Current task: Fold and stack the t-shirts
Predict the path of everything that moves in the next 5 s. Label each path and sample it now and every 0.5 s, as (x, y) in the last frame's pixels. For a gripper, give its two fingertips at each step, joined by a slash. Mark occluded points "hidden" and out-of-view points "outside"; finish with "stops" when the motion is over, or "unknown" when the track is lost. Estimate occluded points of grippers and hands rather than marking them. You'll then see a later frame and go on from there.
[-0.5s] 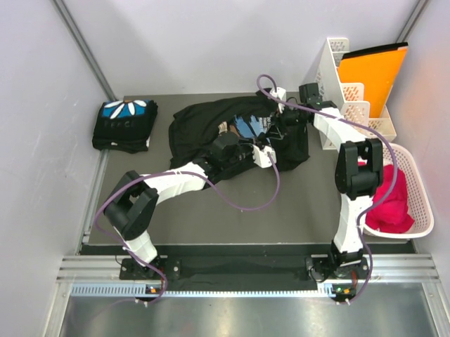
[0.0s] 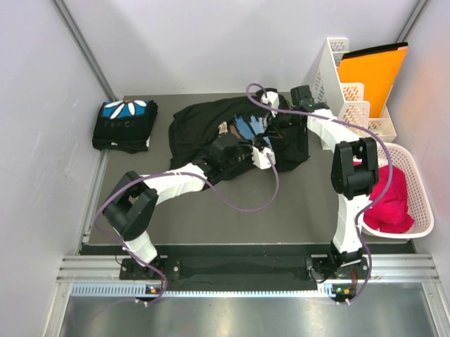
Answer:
robot's left gripper: (257, 140)/(257, 140) (257, 140)/(257, 140) (257, 140)/(257, 140) (256, 139)/(256, 139) (253, 141)/(253, 141) (252, 140)/(252, 140) (250, 140)/(250, 140) (249, 141)/(249, 141) (249, 140)/(249, 140) (245, 145)/(245, 145) (246, 146)/(246, 146)
robot's right gripper: (263, 135)/(263, 135) (277, 125)/(277, 125) (283, 118)/(283, 118) (293, 132)/(293, 132) (293, 160)/(293, 153) (285, 162)/(288, 154) (269, 162)/(272, 152) (274, 155)/(274, 155) (279, 151)/(279, 151) (293, 148)/(293, 148) (297, 142)/(297, 142)

